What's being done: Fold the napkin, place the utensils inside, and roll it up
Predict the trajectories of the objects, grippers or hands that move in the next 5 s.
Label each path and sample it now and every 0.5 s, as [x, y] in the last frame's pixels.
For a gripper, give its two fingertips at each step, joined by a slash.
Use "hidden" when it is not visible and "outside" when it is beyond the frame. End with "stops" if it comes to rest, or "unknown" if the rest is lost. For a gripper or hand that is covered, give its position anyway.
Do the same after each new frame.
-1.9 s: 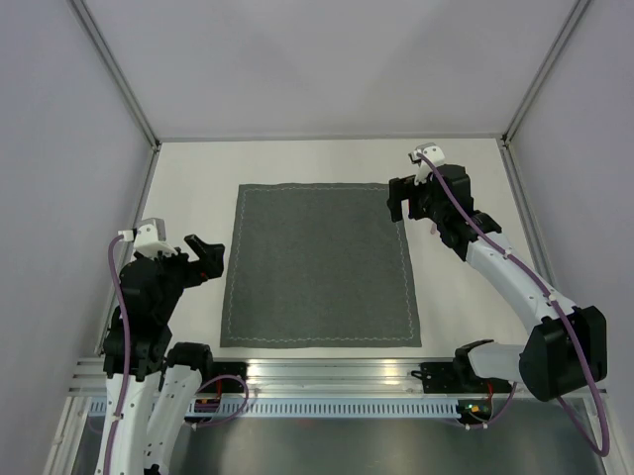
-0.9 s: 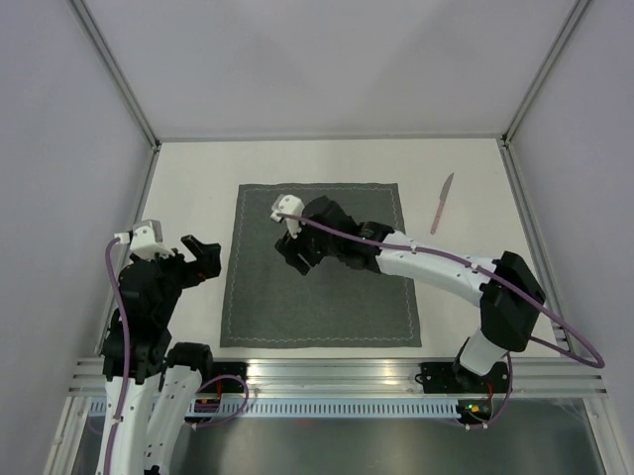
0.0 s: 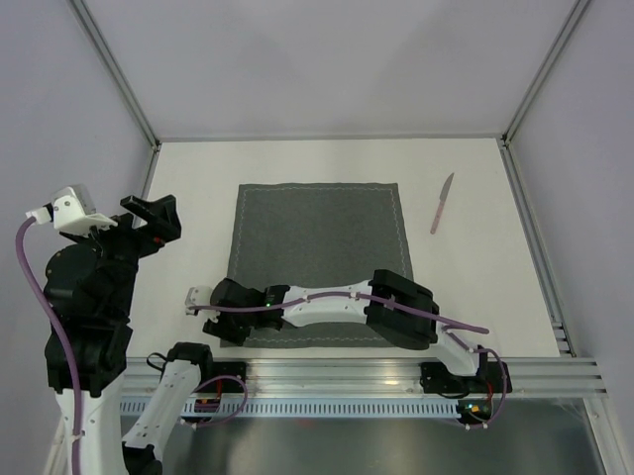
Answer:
dark gray cloth napkin: [320, 265] [320, 265] [320, 265] [319, 266] [320, 266] [321, 265] [325, 260] [333, 254] [341, 247] [346, 240] [348, 239]
robot's left gripper: [133, 210]/[171, 195] [135, 215]/[173, 199] [133, 218]/[170, 202] [135, 221]/[173, 205] [136, 221]/[173, 205] [135, 223]/[173, 206] [140, 229]/[176, 213] [165, 239]/[200, 226] [180, 247]/[213, 237] [183, 251]/[216, 241] [184, 252]/[217, 242]
robot's right gripper: [224, 338]/[228, 323] [220, 347]/[224, 332] [223, 348]/[227, 333] [225, 339]/[225, 337] [227, 336]/[227, 335] [225, 325]/[226, 324] [234, 290]/[234, 289] [285, 237]/[285, 237] [319, 210]/[319, 210] [351, 190]/[351, 190] [364, 189]/[364, 189]

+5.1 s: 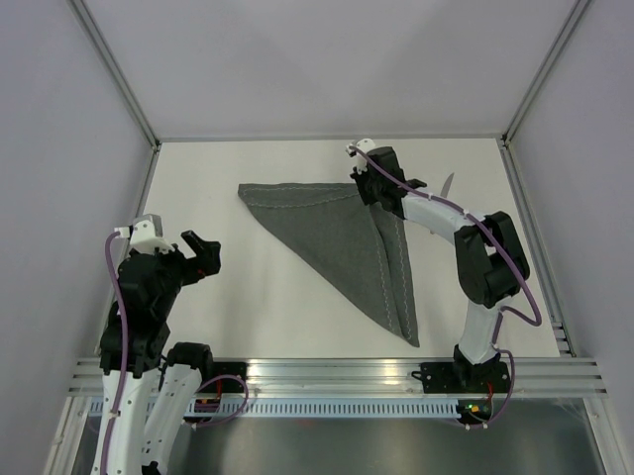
robot's right gripper: [365, 189]/[365, 189] [373, 185]/[373, 185] [380, 182]/[380, 182] [383, 181]/[383, 181] [384, 181]/[384, 181] [386, 182]/[386, 182] [387, 181]/[387, 181] [387, 180]/[387, 180] [390, 179]/[390, 179] stops

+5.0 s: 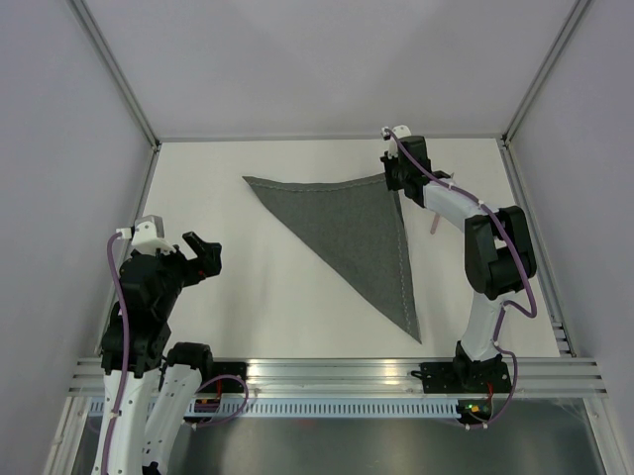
knife with pink handle: [442, 202] [442, 202] [442, 202] [442, 202] [442, 202] [442, 202] [444, 204] [443, 204] [440, 206] [438, 207] [421, 206]
robot's right gripper: [392, 176]/[392, 176] [391, 178]/[391, 178] [392, 181]/[392, 181] [388, 179]/[406, 174] [432, 192]/[448, 192] [436, 203]/[451, 204] [441, 209]/[453, 210] [442, 209]/[446, 210] [442, 211]/[443, 212] [439, 216]/[439, 216] [426, 212]/[427, 212]

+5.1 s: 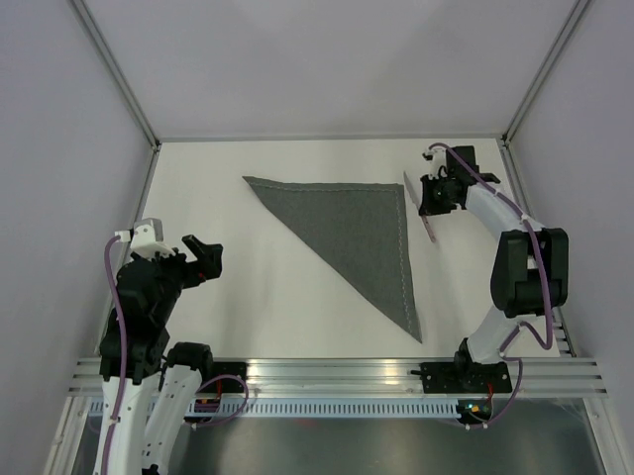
knife with pink handle: [419, 206] [374, 227] [340, 246] [328, 249] stops
robot's left gripper: [187, 253]/[219, 245] [185, 253]/[217, 244] [186, 253]/[218, 243] [186, 253]/[218, 243] [186, 253]/[218, 243] [186, 253]/[218, 243] [186, 253]/[218, 243] [186, 253]/[218, 243] [191, 251]/[223, 243] [254, 229]/[283, 233] [356, 285]/[376, 318]
robot's right gripper: [421, 212]/[422, 212] [366, 238]/[367, 237] [346, 251]/[346, 250] [332, 252]/[333, 252] [330, 251]/[331, 251] [330, 251]/[330, 250] [330, 252]/[330, 251] [326, 250]/[331, 247] [324, 245]/[331, 240] [399, 176]/[409, 174] [445, 191]/[456, 192]

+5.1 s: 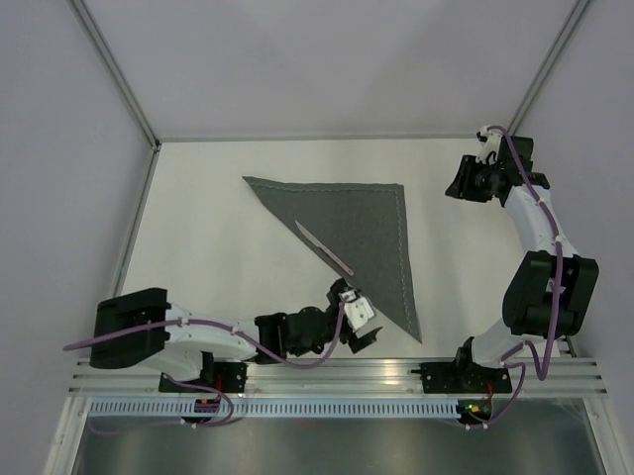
dark gray cloth napkin: [354, 234] [354, 234] [354, 234] [354, 234] [354, 234] [354, 234] [352, 232] [350, 229] [347, 225] [345, 222] [343, 220]
robot's left gripper: [363, 291]/[382, 324] [400, 317]/[409, 352] [410, 323]/[414, 354] [414, 325]/[416, 348] [417, 327]/[419, 342] [417, 331]/[418, 336] [420, 323]/[420, 323] [399, 271]/[399, 271] [350, 247]/[350, 247] [328, 231]/[328, 231] [314, 220]/[314, 220]

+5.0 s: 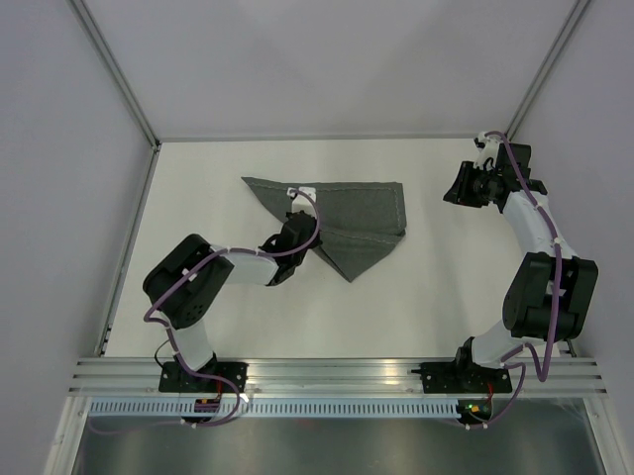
robot's left gripper: [316, 220]/[316, 220] [307, 217]/[307, 217] [306, 213]/[306, 213] [297, 214]/[305, 213] [289, 216]/[304, 214] [293, 215]/[302, 214] [292, 219]/[297, 218] [287, 223]/[297, 222] [271, 203]/[286, 199] [242, 198]/[256, 187] [242, 194]/[252, 183]

